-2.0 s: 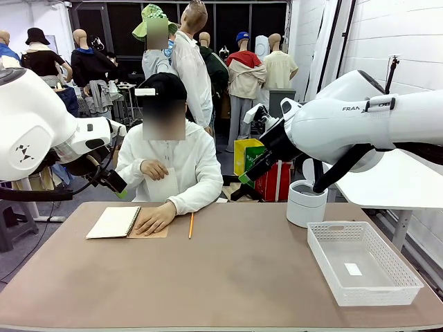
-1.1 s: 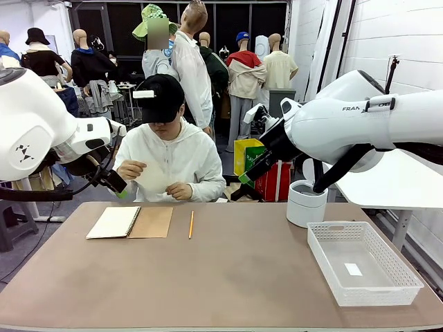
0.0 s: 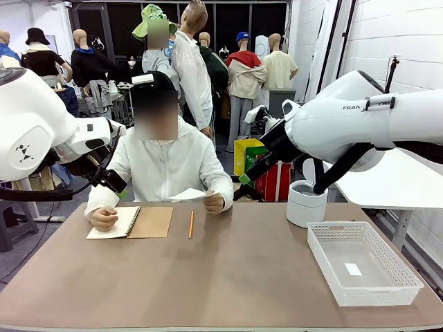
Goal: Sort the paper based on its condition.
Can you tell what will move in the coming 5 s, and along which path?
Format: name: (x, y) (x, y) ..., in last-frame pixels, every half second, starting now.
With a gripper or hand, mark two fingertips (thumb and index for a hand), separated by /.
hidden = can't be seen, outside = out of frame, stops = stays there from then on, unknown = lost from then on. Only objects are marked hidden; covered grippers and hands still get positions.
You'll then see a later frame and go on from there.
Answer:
white paper sheet: (189, 195) (200, 199) (210, 203) (209, 205) (213, 206) (215, 205) stops
hand on the left: (116, 212)/(118, 218) (120, 214)/(121, 219) (122, 215)/(123, 221) (122, 220)/(123, 224) stops
hand on the right: (207, 193)/(203, 199) (211, 198)/(207, 205) (217, 201)/(211, 210) (217, 202)/(211, 211) (218, 204)/(213, 213) stops
robot's right gripper: (256, 167)/(242, 180) (270, 182)/(250, 180) (274, 194)/(253, 187) (274, 193)/(253, 183) (266, 208)/(251, 182) (253, 220)/(242, 193) (247, 224)/(236, 197) (247, 221)/(237, 194) (241, 210)/(236, 189) (239, 211)/(235, 194) (239, 210)/(236, 198)

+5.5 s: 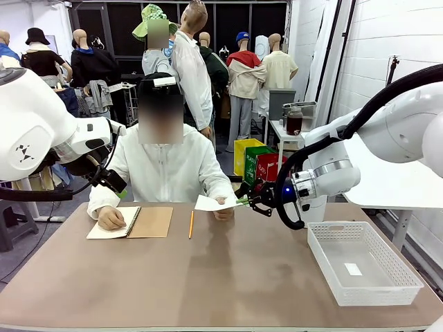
white paper sheet: (218, 203) (233, 200) (257, 202) (314, 228) (316, 230) (333, 235) (344, 243) (345, 254) (346, 263) (348, 266) (348, 267)
orange pencil: (191, 225) (191, 225) (191, 225) (177, 213) (138, 194) (116, 197) (103, 201) (104, 210) (105, 215) stops
hand on the left: (123, 221)/(125, 225) (123, 221)/(125, 225) (123, 221)/(125, 225) (126, 217)/(124, 222) (138, 190)/(142, 186) (118, 194)/(119, 198) (109, 201)/(108, 210) (115, 215)/(114, 222) (119, 223)/(117, 230) stops
hand on the right: (221, 203)/(214, 210) (210, 214)/(200, 215) (197, 222)/(186, 221) (179, 214)/(174, 211) (139, 194)/(138, 200) (138, 205)/(130, 217) (137, 212)/(124, 228) (138, 212)/(122, 232) (138, 212)/(121, 234) stops
robot's right gripper: (237, 205)/(237, 204) (238, 202)/(238, 202) (272, 191)/(272, 191) (320, 211)/(320, 211) (325, 214)/(325, 214) (343, 210)/(342, 210) (354, 233)/(354, 233) (350, 249)/(350, 249) (363, 256)/(354, 253) (381, 251)/(355, 243) (385, 242)/(353, 233)

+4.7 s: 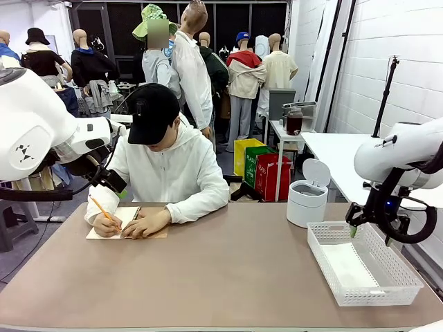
robot's right gripper: (386, 246)/(354, 238) (386, 243)/(353, 234) (386, 244)/(353, 235) (386, 244)/(353, 235) (366, 212)/(336, 196) (329, 190)/(308, 168) (327, 189)/(306, 168) (319, 173)/(296, 159) (307, 162)/(285, 162) (303, 173)/(288, 180) (303, 172)/(288, 178)

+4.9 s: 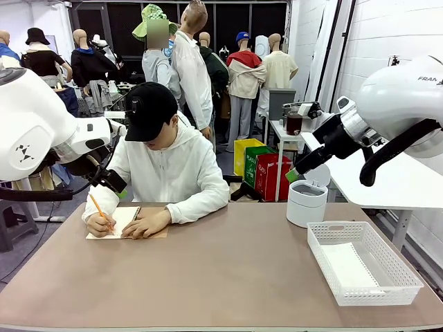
orange pencil: (102, 214) (99, 214) (95, 214) (95, 214) (92, 213) (94, 214) (92, 214) (90, 215) (91, 214) stops
hand on the left: (115, 223)/(111, 229) (113, 223)/(109, 230) (109, 223)/(107, 230) (110, 223)/(107, 230) (107, 223)/(104, 228) stops

